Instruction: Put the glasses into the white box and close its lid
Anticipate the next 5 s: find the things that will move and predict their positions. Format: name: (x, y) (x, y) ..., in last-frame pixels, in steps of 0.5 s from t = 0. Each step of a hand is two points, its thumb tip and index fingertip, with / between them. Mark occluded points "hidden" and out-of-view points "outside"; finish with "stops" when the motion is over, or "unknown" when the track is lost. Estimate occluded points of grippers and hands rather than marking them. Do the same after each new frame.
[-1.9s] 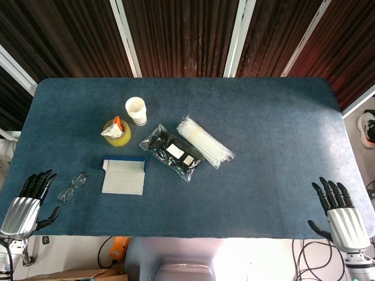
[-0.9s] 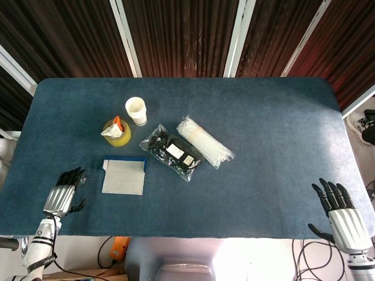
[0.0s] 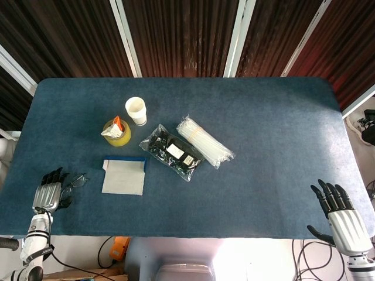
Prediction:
thin-framed glasses: (73, 188) (72, 188) (76, 195) (77, 196) (75, 197) (75, 191) (97, 179) (119, 171) (125, 167) stops
left robot hand: (71, 197)/(69, 174) (69, 193)/(70, 182) (77, 195)/(77, 189) (76, 195)/(76, 190) (74, 195)/(74, 190) (73, 192)/(74, 187) (95, 180)/(98, 177) (118, 169)/(120, 165) (123, 165)/(123, 161) (121, 164)/(122, 153) (119, 178)/(122, 160)

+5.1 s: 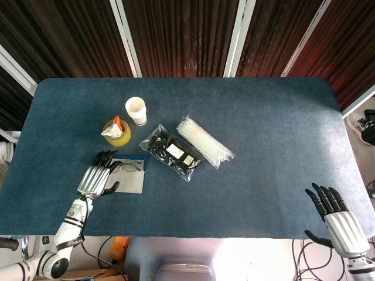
thin-framed glasses: (125, 166) (125, 166) (125, 166) (125, 165) (126, 165) (127, 163) (129, 165) (132, 169) hidden hidden hidden
white and blue glasses box: (124, 174) (124, 174) (124, 173) (124, 172) (124, 171) (126, 167) (129, 167) (132, 169) (135, 169) (134, 166) (132, 164)
left robot hand: (118, 182)/(123, 164) (111, 200)/(120, 179) (114, 196)/(120, 179) (114, 192)/(120, 177) (115, 189)/(121, 177) (121, 182)/(124, 177) (122, 181)/(124, 176) (124, 176)/(125, 172) (127, 169)/(127, 164) (128, 164)/(128, 159) (125, 162)/(126, 144)

